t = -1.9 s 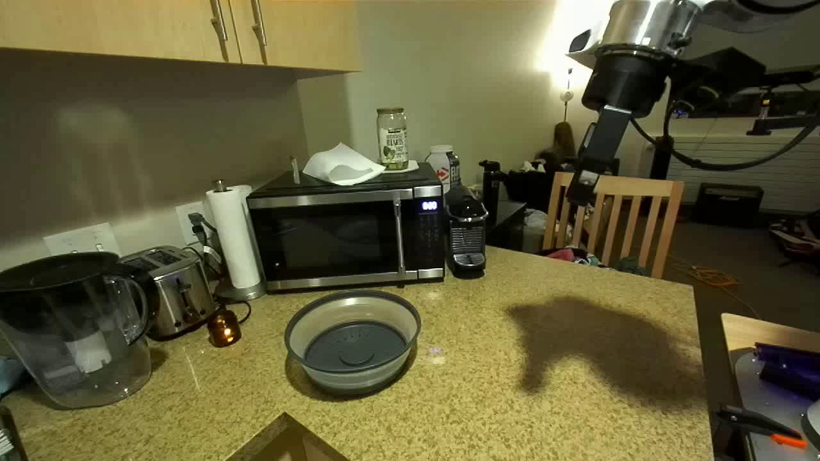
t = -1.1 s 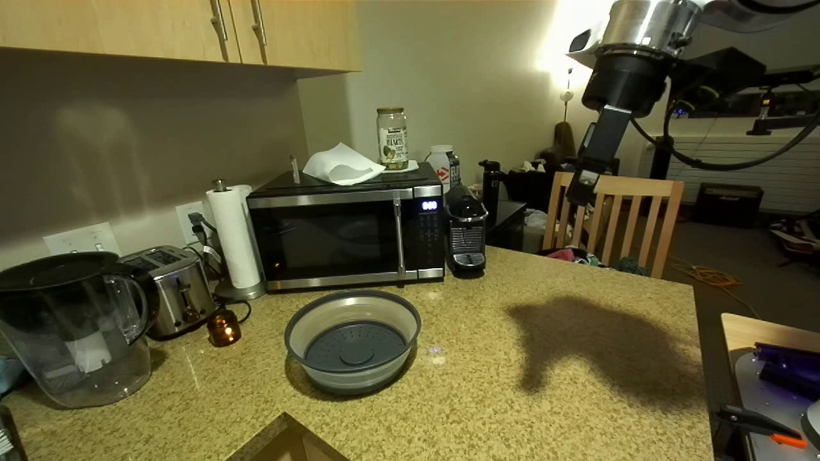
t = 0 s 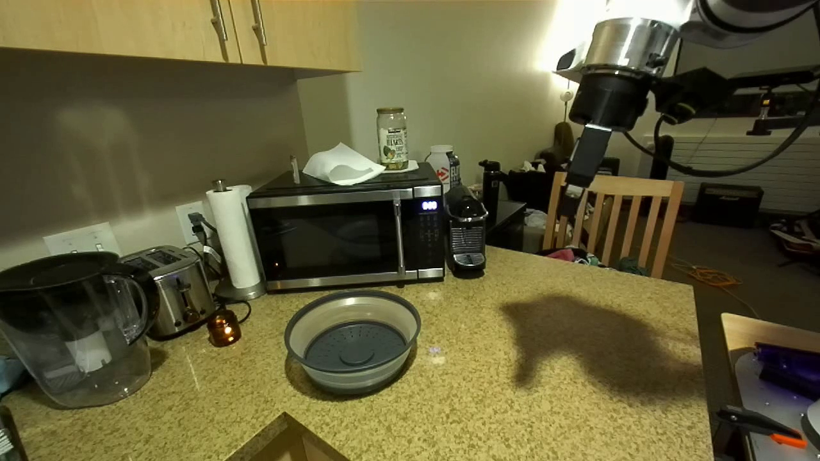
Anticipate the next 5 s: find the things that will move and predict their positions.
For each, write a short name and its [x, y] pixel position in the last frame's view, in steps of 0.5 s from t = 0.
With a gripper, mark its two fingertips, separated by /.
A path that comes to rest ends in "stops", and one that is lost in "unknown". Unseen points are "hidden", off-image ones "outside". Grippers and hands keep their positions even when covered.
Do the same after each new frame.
gripper: [567, 208]/[565, 214] [509, 232]/[493, 239] [470, 240]/[447, 247] [468, 256]/[440, 268] [471, 264]/[438, 278] [462, 274]/[424, 290] [463, 294]/[423, 312] [447, 301]/[406, 315] [417, 301]/[375, 309] [422, 322]/[382, 333] [426, 323]/[386, 334]

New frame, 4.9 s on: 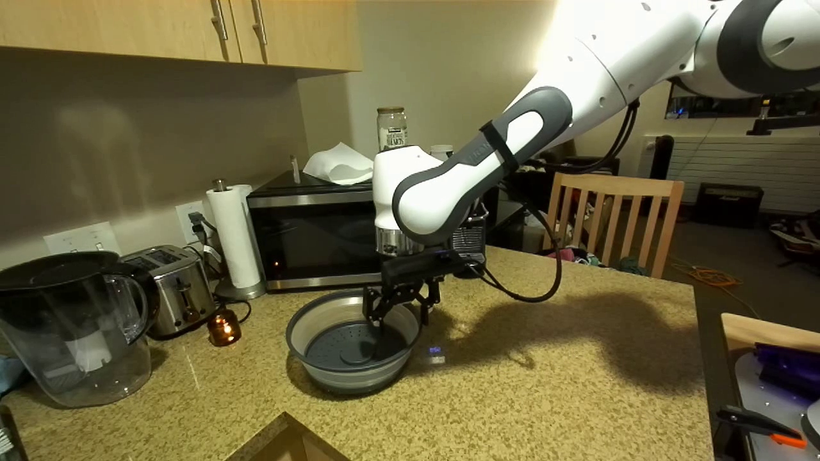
gray collapsible colander: [354, 341] [351, 341] [352, 341] [354, 342] [350, 346] [365, 367] [375, 341] [385, 311] [399, 283] [437, 264] [474, 251]
gripper: [424, 323]/[384, 333] [434, 326]/[395, 339] [436, 330]/[397, 344] [439, 343]/[401, 358] [427, 349]/[405, 357] [431, 345]/[427, 346] [439, 340]/[436, 341] [436, 288]/[433, 289] [453, 254]/[450, 254] [487, 232]/[484, 232] [516, 214]/[513, 215]

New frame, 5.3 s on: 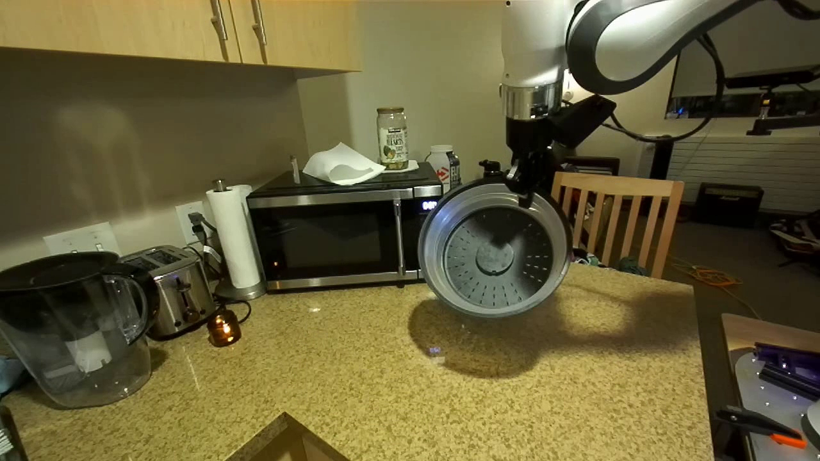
gray collapsible colander: [495, 247] [509, 240] [518, 229] [519, 219] [516, 231] [510, 250] [503, 264] [497, 264] [498, 262] [500, 259] [506, 269]
gripper: [527, 203]/[525, 205] [532, 191]/[530, 193] [530, 175]/[529, 178] [524, 162]/[524, 165] [518, 168]/[518, 171] [517, 193]/[516, 196] [513, 207]/[512, 210] [504, 206]/[503, 209] [505, 206]/[504, 209] [511, 203]/[510, 206] [518, 216]/[517, 219]

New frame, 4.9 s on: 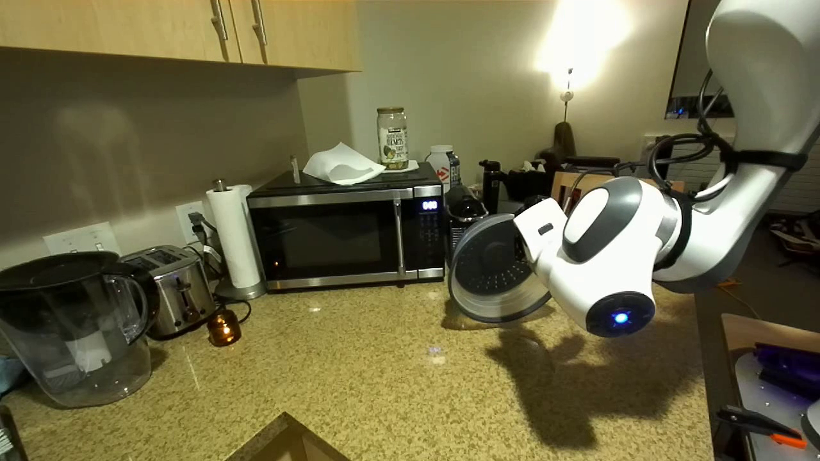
gray collapsible colander: [506, 268] [506, 274] [506, 277] [508, 277] [508, 278] [507, 278] [505, 277] [503, 276] [501, 277] [500, 285] [502, 292]
gripper: [517, 213]/[516, 216] [519, 222]/[518, 225] [521, 225]/[520, 228] [525, 228]/[524, 231] [529, 232]/[528, 234] [529, 235]/[527, 238] [529, 238]/[528, 241] [529, 239]/[528, 241] [529, 236]/[526, 244] [532, 249]/[523, 278] [528, 254]/[519, 301]

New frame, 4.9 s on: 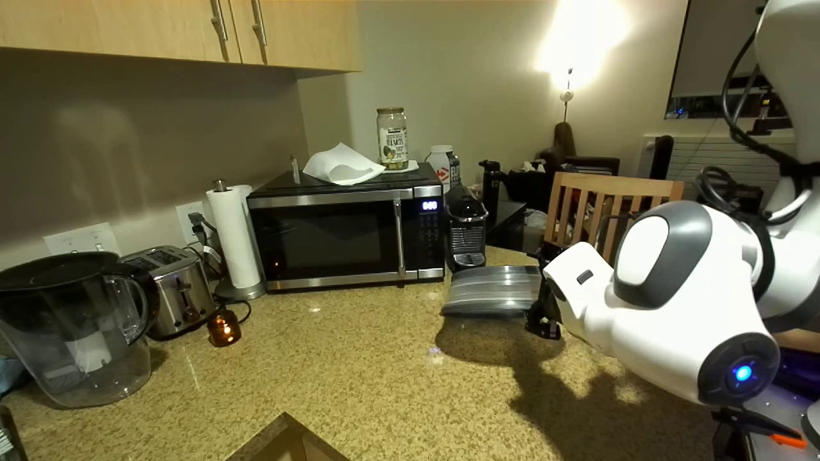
gray collapsible colander: [500, 292] [505, 294] [486, 320] [498, 325] [488, 327] stops
gripper: [530, 255]/[520, 301] [521, 232]/[512, 279] [516, 167]/[498, 212] [526, 142]/[503, 187] [508, 184]/[490, 227] [496, 213]/[483, 253] [511, 253]/[502, 291] [518, 265]/[511, 299] [525, 278]/[519, 312] [523, 304]/[518, 339] [514, 300]/[510, 336]

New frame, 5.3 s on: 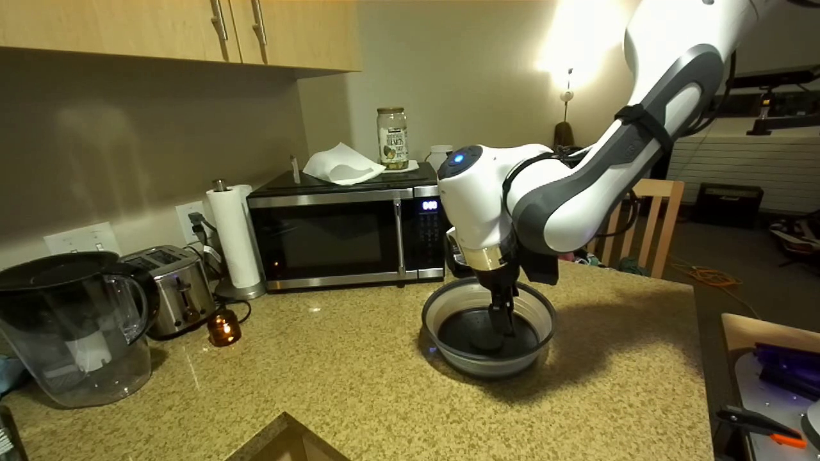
gripper: [514, 296]/[510, 332] [510, 274]/[504, 310] [507, 254]/[496, 287] [514, 241]/[500, 271] [521, 246]/[502, 274] [525, 255]/[502, 280] [518, 251]/[491, 269] [515, 250]/[487, 265] [518, 266]/[491, 282] [518, 273]/[493, 289] [512, 277]/[488, 293]

